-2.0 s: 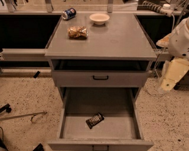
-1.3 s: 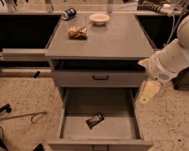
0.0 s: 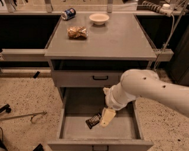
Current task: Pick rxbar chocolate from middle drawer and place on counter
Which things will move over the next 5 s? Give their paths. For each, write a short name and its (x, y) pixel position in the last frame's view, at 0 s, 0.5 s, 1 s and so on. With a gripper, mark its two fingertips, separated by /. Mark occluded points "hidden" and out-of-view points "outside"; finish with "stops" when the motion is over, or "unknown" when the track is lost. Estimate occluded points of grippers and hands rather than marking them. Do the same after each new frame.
robot gripper with yellow fingers: (101, 127)/(104, 89) (98, 128)/(100, 91) (94, 128)/(97, 93) (93, 128)/(94, 95) (93, 130)/(94, 100) (93, 129)/(95, 100) (93, 127)/(97, 100) (92, 128)/(98, 102) (92, 130)/(97, 104) (91, 133)/(97, 108) (91, 135)/(97, 109)

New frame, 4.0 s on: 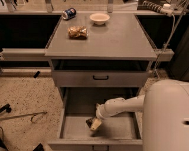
dark rxbar chocolate bar: (95, 121) (95, 121) (95, 121) (95, 121) (95, 119) (96, 117) (97, 117) (101, 114) (104, 110) (105, 109) (107, 100)
robot gripper with yellow fingers: (92, 130)/(97, 104) (91, 133)/(97, 108) (91, 135)/(97, 109) (91, 133)/(97, 109) (91, 127)/(95, 111) (90, 122)/(93, 113) (91, 122)/(94, 113) (94, 119)/(97, 110) (97, 115)/(100, 105) (97, 113)/(100, 103) (100, 105)/(103, 93)

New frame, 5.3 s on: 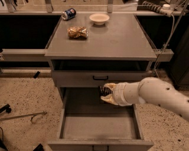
dark rxbar chocolate bar: (109, 93) (110, 85) (111, 79) (117, 53) (120, 25) (114, 19) (100, 17) (100, 26) (100, 35) (101, 39) (103, 42)
robot gripper with yellow fingers: (101, 98)/(104, 85) (101, 90)/(105, 77) (102, 85)/(105, 71) (108, 61)/(112, 43) (111, 34)/(116, 13) (107, 26)/(110, 8) (93, 24)/(95, 7) (94, 32)/(95, 18) (95, 41)/(95, 28) (96, 44)/(97, 32) (97, 47)/(99, 35)

